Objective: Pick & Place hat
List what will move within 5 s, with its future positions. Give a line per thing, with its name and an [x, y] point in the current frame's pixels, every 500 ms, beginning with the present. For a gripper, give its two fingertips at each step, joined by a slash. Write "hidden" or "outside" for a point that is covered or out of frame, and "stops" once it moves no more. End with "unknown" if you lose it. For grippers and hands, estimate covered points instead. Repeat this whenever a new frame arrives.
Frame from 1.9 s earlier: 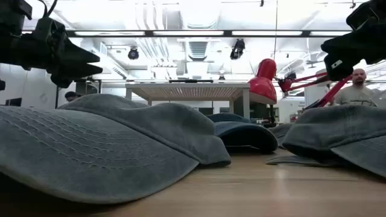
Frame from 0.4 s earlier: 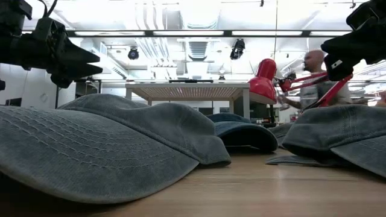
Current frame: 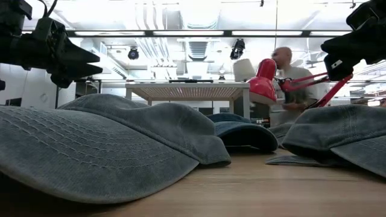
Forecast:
grey baseball cap: [312, 135] [312, 135] [312, 135] [312, 135] [312, 135] [312, 135] [312, 135] [312, 135] [316, 135] [317, 127] [322, 83]
robot's right gripper: [324, 45]/[323, 46] [324, 45]/[323, 46] [321, 19]/[320, 21] [303, 26]/[303, 28] [329, 63]/[330, 65] [312, 67]/[327, 73] [312, 101]/[342, 102] [302, 121]/[332, 123] [322, 149]/[349, 150] [326, 142]/[327, 142] [304, 87]/[304, 87]

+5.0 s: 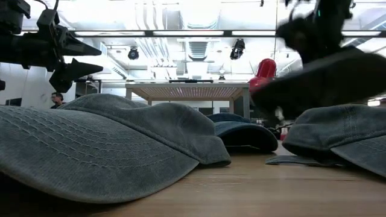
grey baseball cap: [322, 83] [272, 31] [222, 10] [195, 19] [209, 51] [211, 67] [215, 74] [217, 74] stops
robot's right gripper: [304, 87]/[304, 87] [261, 14]/[261, 14] [218, 4]/[218, 4] [197, 16]/[197, 16] [210, 47]/[210, 47] [212, 64]/[213, 64] [213, 74]/[213, 74] [217, 74]/[218, 74] stops

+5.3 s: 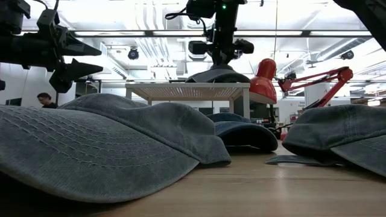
robot's right gripper: [217, 75]/[217, 75] [215, 74]/[215, 74] [215, 75]/[215, 75] [216, 75]/[220, 75] [211, 70]/[226, 71] [210, 56]/[231, 59] [205, 48]/[225, 55] [214, 40]/[235, 48] [234, 27]/[263, 36] [252, 25]/[285, 33] [297, 25]/[338, 30]

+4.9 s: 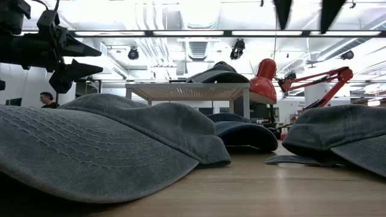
grey baseball cap: [349, 138] [349, 138] [349, 138] [349, 138] [349, 140] [350, 146] [351, 144] [353, 142] [348, 115] [340, 71] [327, 31]
robot's right gripper: [283, 30]/[322, 34] [362, 18]/outside [376, 31]/outside [385, 73]/outside [385, 99]/outside outside outside outside outside [378, 45]/[378, 45] outside

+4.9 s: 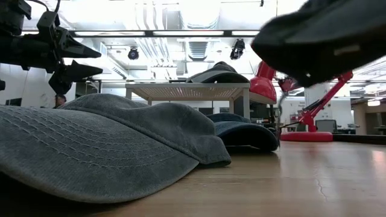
grey baseball cap: [333, 36] [303, 11] [265, 1] [243, 8] [224, 16] [221, 29] [216, 42] [214, 50] [215, 53] stops
robot's right gripper: [342, 5]/[342, 5] outside outside outside [226, 4]/[226, 4] [223, 20]/[223, 20] [218, 33]/[218, 33] [214, 42]/[215, 42] [216, 45]/[216, 45] stops

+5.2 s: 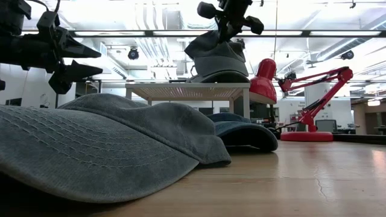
robot's right gripper: [218, 46]/[218, 46] [217, 46]/[220, 47] [212, 44]/[228, 48] [215, 51]/[239, 55] [217, 55]/[241, 60] [214, 41]/[238, 47] [219, 31]/[244, 37] [217, 13]/[243, 24] outside/[253, 12] outside/[234, 12] outside/[202, 27]

